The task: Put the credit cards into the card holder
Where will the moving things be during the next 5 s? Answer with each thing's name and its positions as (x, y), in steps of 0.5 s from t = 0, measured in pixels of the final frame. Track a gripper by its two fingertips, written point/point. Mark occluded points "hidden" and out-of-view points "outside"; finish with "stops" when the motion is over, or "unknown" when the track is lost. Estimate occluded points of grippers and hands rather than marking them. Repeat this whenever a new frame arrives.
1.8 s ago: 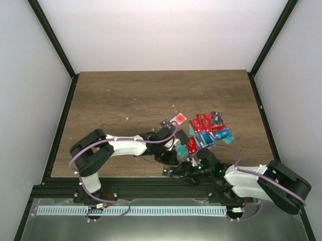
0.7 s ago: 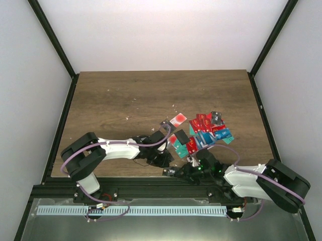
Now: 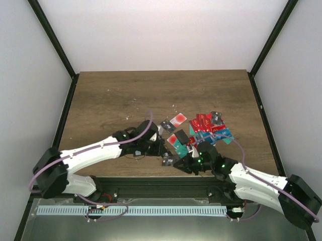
black VIP card: (169, 161) (165, 138) (161, 115) (158, 103) (152, 114) (148, 128) (147, 140) (145, 143) stops
robot's left gripper: (164, 151)/(166, 151) (150, 129)/(153, 127) (153, 117)/(157, 113) (158, 108)/(159, 106) (156, 105)/(156, 105) (148, 127)/(148, 127) (147, 142)/(148, 142) (145, 143)/(145, 143) stops
robot's right gripper: (174, 165)/(174, 165) (167, 129)/(167, 129) (163, 113)/(163, 114) (162, 111)/(162, 111) (161, 110)/(161, 115) (162, 128)/(166, 130) (165, 138)/(169, 140) (165, 143)/(170, 144) (165, 144)/(169, 145) stops

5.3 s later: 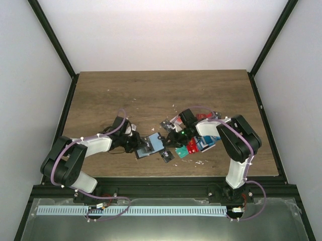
black VIP card: (147, 145) (147, 145) (147, 144) (148, 145) (151, 144) (155, 143) stops
robot's left gripper: (146, 145)/(146, 145) (147, 144)/(147, 144) (147, 144)/(147, 144) (149, 145)/(149, 145) (150, 145)/(150, 145) (154, 143)/(155, 142) (154, 144)/(156, 142) (151, 146)/(155, 144) (149, 146)/(153, 145) (147, 143)/(152, 141) (149, 143)/(153, 142)

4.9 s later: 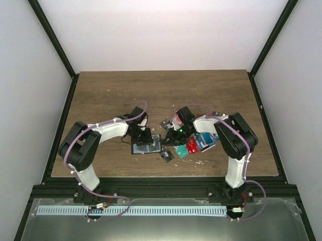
robot's left gripper: (148, 143)/(153, 142) (151, 142)/(156, 141) (142, 134)/(150, 133) (127, 142)/(136, 139) (125, 145)/(135, 142) (126, 145)/(135, 143) (136, 144)/(143, 141) (138, 141)/(144, 137) (130, 138)/(139, 134) (133, 147)/(143, 142) (137, 141)/(146, 137)
robot's right gripper: (163, 144)/(165, 145) (162, 144)/(165, 144) (162, 139)/(171, 140) (152, 138)/(164, 135) (160, 142)/(172, 137) (166, 139)/(169, 137) (166, 141)/(167, 140) (164, 140)/(165, 140) (163, 141)/(164, 140) stops

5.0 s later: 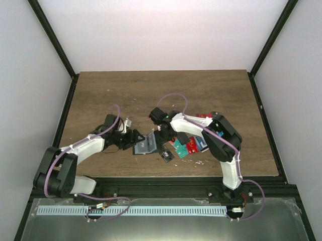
robot's left gripper: (136, 143)/(145, 138) (132, 139)/(142, 135) (129, 149)/(140, 144) (133, 148)/(144, 142) (143, 131)/(150, 125) (129, 136)/(139, 130) (121, 152)/(128, 147) (127, 150)/(132, 148) (131, 151)/(135, 148) (130, 145)/(132, 144) (142, 147)/(142, 147)
robot's right gripper: (162, 140)/(163, 140) (161, 140)/(161, 140) (155, 138)/(156, 138) (152, 137)/(153, 137) (150, 136)/(150, 136) (151, 136)/(151, 136) (161, 142)/(161, 141) (150, 141)/(153, 140) (141, 137)/(146, 139) (167, 141)/(173, 141) (164, 145)/(169, 145)

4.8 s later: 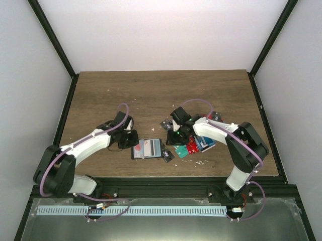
black card holder with clear sleeves: (147, 149) (147, 149) (144, 148) (141, 148) (139, 149) (140, 147) (141, 146) (143, 143) (154, 125) (167, 117) (168, 116)
robot's left gripper: (138, 143)/(138, 142) (145, 146)/(145, 146) (146, 147)/(146, 147) (137, 143)/(138, 142) (126, 154)/(132, 150) (130, 153)/(136, 151) (135, 150)/(137, 150) (133, 150)/(137, 149) (136, 126)/(146, 127) (144, 118)/(157, 135) (161, 123)/(168, 143)
robot's right gripper: (167, 144)/(172, 144) (159, 148)/(164, 149) (154, 145)/(156, 146) (140, 146)/(143, 147) (137, 147)/(142, 148) (146, 145)/(154, 146) (143, 151)/(148, 152) (145, 150)/(146, 151) (155, 128)/(156, 129) (167, 122)/(168, 123) (167, 122)/(168, 123)

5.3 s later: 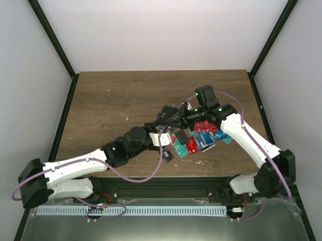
black card holder with clear sleeves: (168, 116) (168, 115) (156, 97) (158, 100) (162, 101) (163, 99) (165, 98) (165, 101) (156, 121) (145, 136) (140, 144)
robot's left gripper: (164, 122)/(169, 135) (166, 120)/(167, 123) (150, 97)/(153, 98) (146, 97)/(148, 96) (153, 102)/(153, 100) (154, 101)/(153, 99) (155, 100)/(155, 98) (155, 101)/(155, 99) (149, 115)/(149, 113) (137, 142)/(137, 140) (135, 146)/(135, 140)
robot's right gripper: (167, 122)/(168, 123) (168, 121)/(169, 122) (179, 100)/(186, 110) (176, 106)/(181, 115) (171, 111)/(174, 120) (170, 109)/(172, 118) (167, 106)/(170, 115) (163, 111)/(166, 118) (166, 125)/(169, 130) (168, 136)/(172, 141) (169, 142)/(173, 147)

